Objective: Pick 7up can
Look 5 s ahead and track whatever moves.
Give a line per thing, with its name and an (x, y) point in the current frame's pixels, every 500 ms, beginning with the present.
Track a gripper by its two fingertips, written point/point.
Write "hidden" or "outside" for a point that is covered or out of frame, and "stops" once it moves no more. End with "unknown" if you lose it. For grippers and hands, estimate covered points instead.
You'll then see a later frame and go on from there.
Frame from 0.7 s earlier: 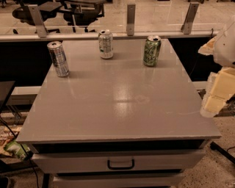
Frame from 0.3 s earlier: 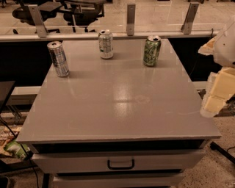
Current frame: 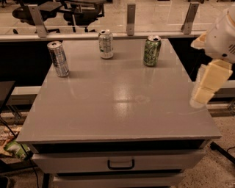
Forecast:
robot gripper: (196, 105)/(194, 93) (170, 86)/(171, 76) (146, 71)/(149, 62) (129, 60)/(133, 52) (116, 54)/(121, 47) (106, 50)/(112, 44) (99, 49)/(106, 42) (94, 48)/(102, 41) (95, 47)/(102, 41) (97, 44)/(103, 40) (98, 40)/(104, 36)

